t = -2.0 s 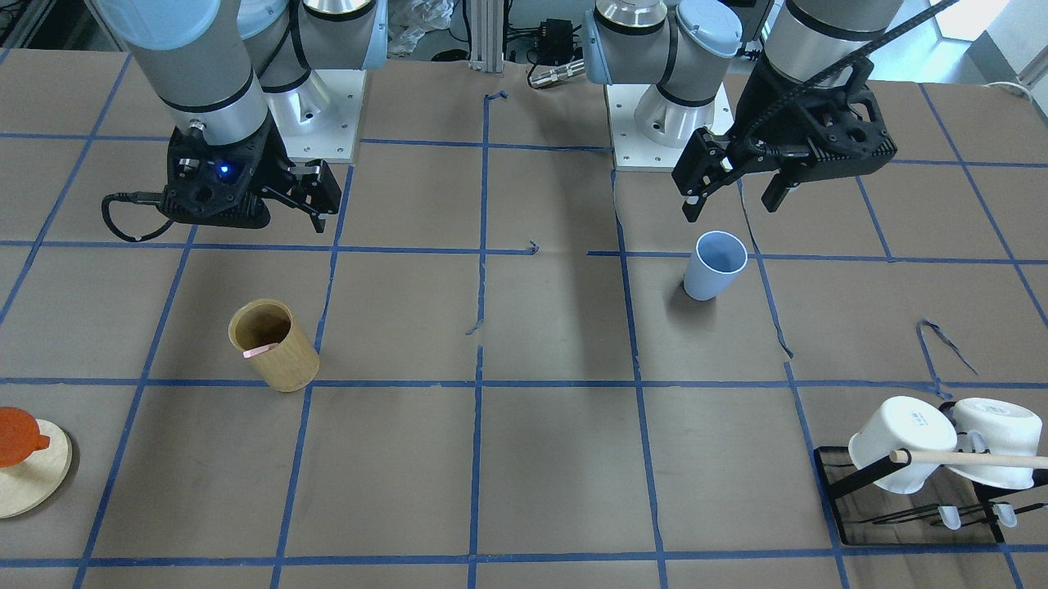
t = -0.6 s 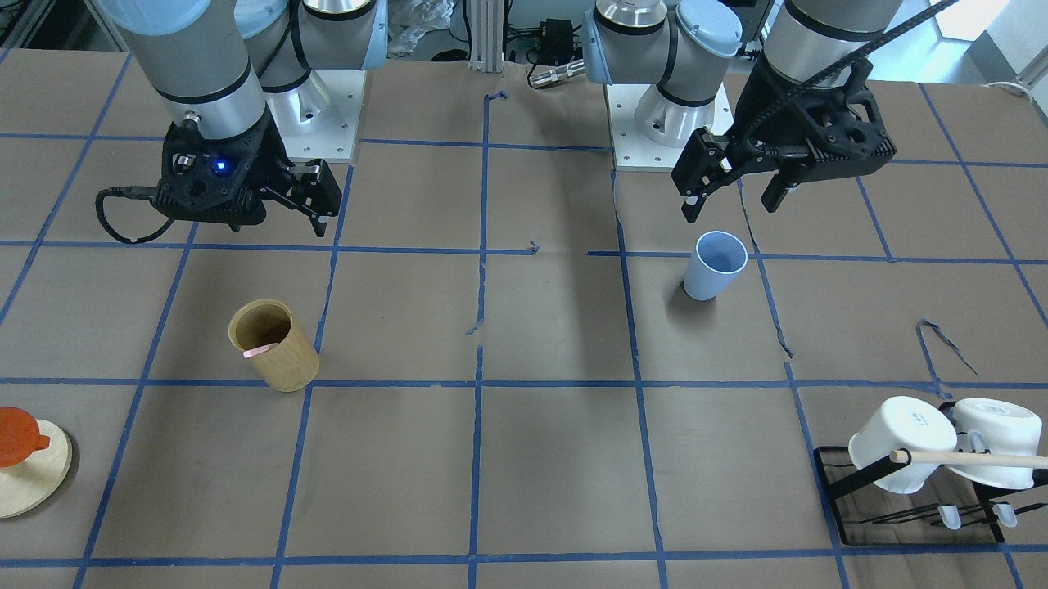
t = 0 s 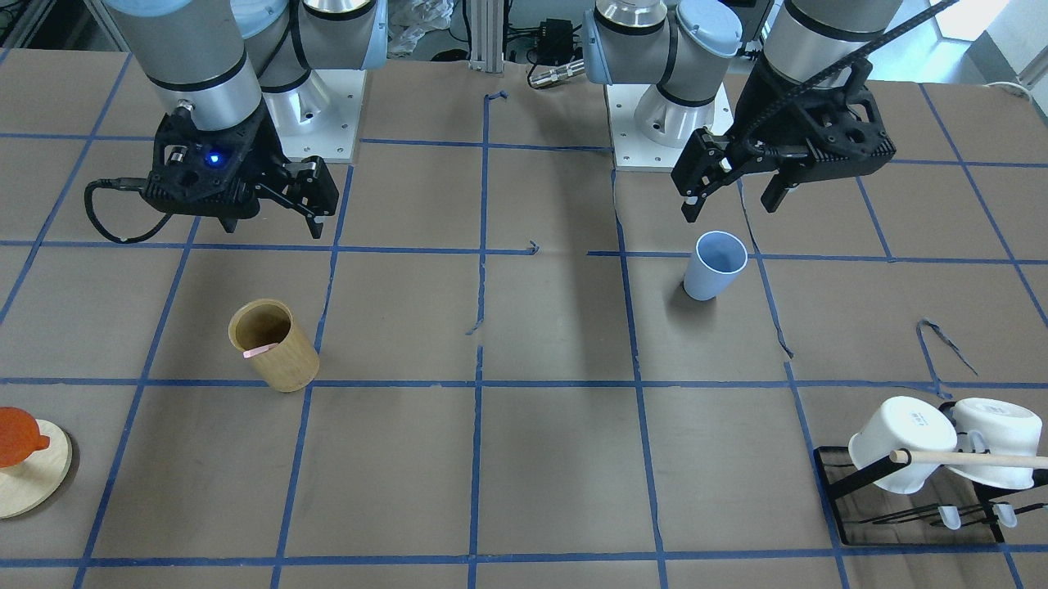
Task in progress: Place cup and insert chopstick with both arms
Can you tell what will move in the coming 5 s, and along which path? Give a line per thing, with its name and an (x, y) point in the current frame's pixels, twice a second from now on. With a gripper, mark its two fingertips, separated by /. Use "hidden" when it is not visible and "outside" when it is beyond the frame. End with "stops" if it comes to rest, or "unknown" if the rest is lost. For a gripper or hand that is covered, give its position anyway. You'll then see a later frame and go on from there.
light blue cup: (714, 265) (714, 265) (714, 265) (714, 265) (714, 265) (714, 265) (714, 265) (714, 265) (715, 265) (718, 264) (693, 267)
robot's left gripper: (764, 201)/(689, 213) (764, 200)/(690, 212) (765, 200)/(690, 212) (765, 199)/(690, 211) (777, 202)/(699, 209) (777, 202)/(699, 208) (750, 204)/(680, 209) (731, 216)/(673, 223) (723, 216)/(669, 222) (706, 226)/(693, 228) (709, 244)/(706, 244)
robot's right gripper: (316, 232)/(237, 227) (310, 221)/(227, 216) (312, 207)/(229, 202) (319, 206)/(236, 203) (318, 188)/(235, 186) (316, 175)/(233, 175) (315, 174)/(231, 175) (315, 222)/(232, 222) (315, 304)/(234, 306) (305, 340)/(225, 346) (291, 359)/(215, 366)

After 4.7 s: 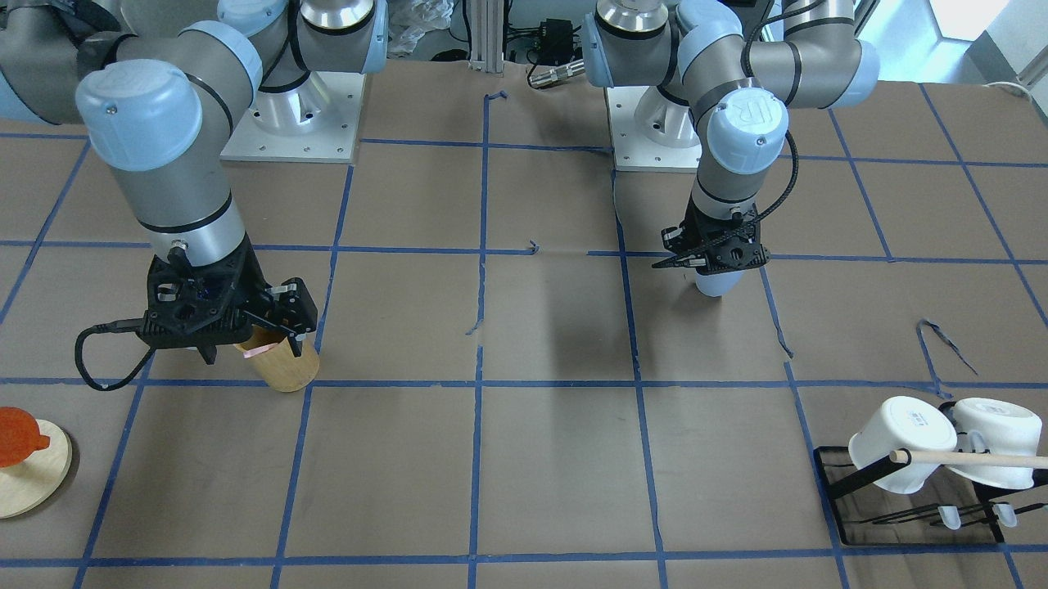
light blue cup: (719, 263) (673, 269) (617, 267) (552, 258) (488, 249) stops
pink chopstick: (268, 349) (268, 349) (268, 349) (268, 349) (268, 349) (266, 340) (264, 331) (271, 321) (336, 296) (401, 272) (460, 235)
robot's left gripper: (707, 233)/(704, 233) (685, 247)/(682, 248) (576, 241)/(574, 242) (500, 231)/(498, 233) (483, 226)/(481, 228) (487, 221)/(474, 233) (510, 218)/(464, 250) (572, 218)/(509, 235) (669, 204)/(595, 207) (740, 199)/(661, 199) (745, 197)/(665, 196)
robot's right gripper: (296, 350)/(216, 357) (288, 360)/(218, 366) (276, 362)/(233, 365) (271, 359)/(241, 362) (263, 358)/(248, 359) (259, 358)/(249, 359) (253, 353)/(245, 354) (239, 329)/(231, 329) (237, 293)/(228, 294) (357, 275)/(348, 277) (497, 235)/(489, 237)

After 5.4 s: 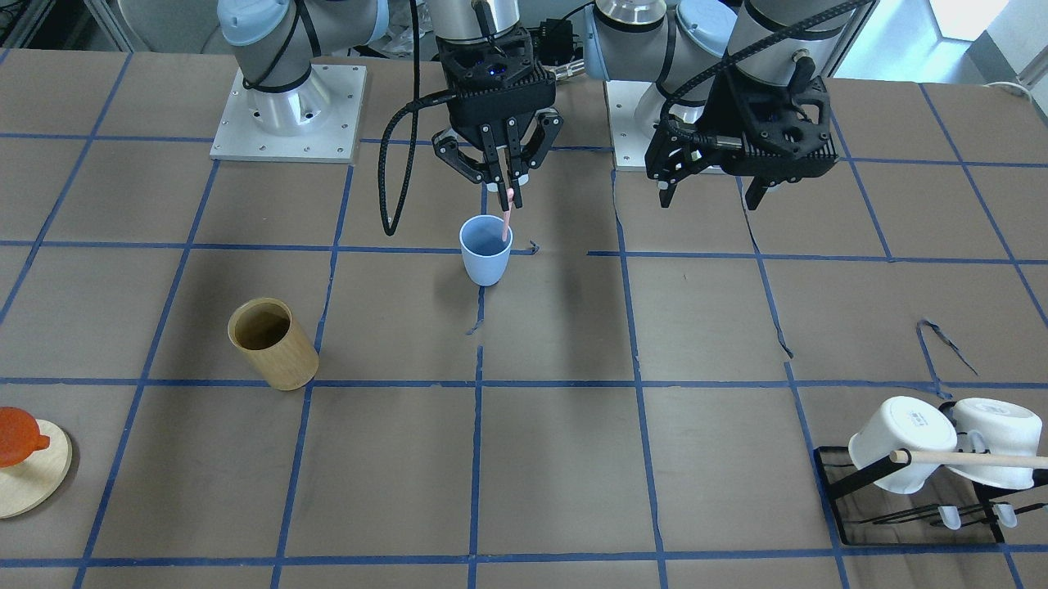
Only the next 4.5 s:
pink chopstick: (506, 195) (504, 214) (501, 234) (499, 250) stops
robot's right gripper: (514, 206)/(507, 208) (501, 205)/(494, 206) (497, 209)/(487, 211) (505, 207)/(478, 212) (496, 185)/(425, 195) (401, 195)/(327, 190) (325, 203)/(249, 192) (280, 197)/(197, 184) (284, 175)/(199, 166) (289, 169)/(205, 162)

